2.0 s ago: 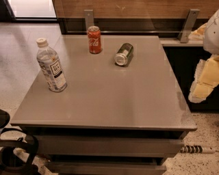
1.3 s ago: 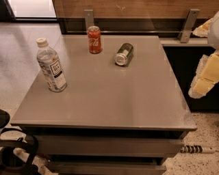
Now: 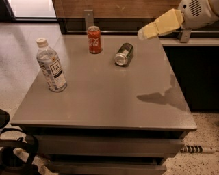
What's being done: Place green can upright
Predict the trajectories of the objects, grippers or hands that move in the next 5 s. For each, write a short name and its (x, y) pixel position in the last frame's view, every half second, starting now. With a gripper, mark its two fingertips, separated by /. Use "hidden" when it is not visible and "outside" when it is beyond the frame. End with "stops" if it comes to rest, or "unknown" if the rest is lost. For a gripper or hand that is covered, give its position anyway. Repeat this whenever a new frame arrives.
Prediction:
robot gripper with yellow fingers: (140, 36)/(184, 25) (139, 32)/(183, 25) (131, 26)/(174, 23) (119, 20)/(162, 22) (110, 22)/(155, 23) (105, 27)/(151, 26) (104, 33)/(151, 32) (103, 34)/(149, 34) (102, 35)/(147, 35) (101, 35)/(147, 36) (104, 33)/(149, 37)

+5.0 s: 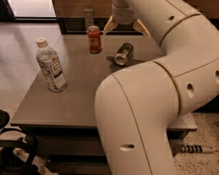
robot gripper with yellow fingers: (104, 33)/(149, 37) (105, 34)/(149, 38) (105, 35)/(148, 40) (106, 36)/(147, 43) (107, 37)/(148, 45) (108, 37)/(147, 46) (106, 36)/(145, 45) (106, 37)/(143, 44) (106, 37)/(144, 44) (108, 40)/(148, 48) (108, 42)/(148, 51)

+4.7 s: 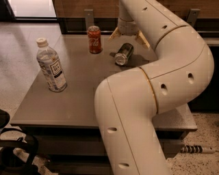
green can: (124, 54) (124, 54) (124, 54) (124, 54) (124, 54) (123, 54) (122, 54) (121, 53) (124, 51) (128, 48) (131, 45)
robot gripper with yellow fingers: (109, 41)/(149, 49) (107, 43)/(147, 51) (106, 46)/(146, 54) (104, 49)/(143, 58) (107, 51)/(139, 59) (113, 53)/(133, 59) (114, 53)/(130, 58) (113, 53)/(129, 58) (116, 50)/(132, 55) (119, 46)/(136, 52) (123, 42)/(140, 48)

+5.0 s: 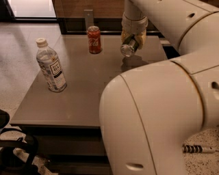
green can: (131, 45) (141, 45) (151, 46) (154, 37) (155, 30) (154, 25) (153, 19) (158, 22) (159, 20) (158, 17) (154, 21)
robot gripper with yellow fingers: (123, 42)/(140, 48) (132, 42)/(151, 48) (141, 42)/(162, 47) (143, 34)/(164, 38) (142, 29)/(164, 31) (142, 24)/(163, 25) (141, 17)/(162, 18) (148, 17)/(168, 18) (151, 15)/(168, 15) (149, 13)/(166, 12) (145, 18)/(162, 17)

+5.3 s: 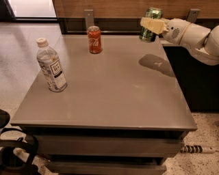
green can: (151, 25) (144, 29) (138, 32) (135, 37) (132, 41) (130, 44) (129, 46) (131, 50) stops
robot gripper with yellow fingers: (141, 22)/(159, 21) (135, 26)/(153, 23) (129, 31)/(148, 26) (127, 37)/(144, 31) (124, 42)/(141, 35) (121, 44)/(138, 37) (120, 47)/(137, 40) (122, 50)/(140, 43) (122, 51)/(140, 44) (122, 51)/(139, 45) (120, 52)/(139, 45)

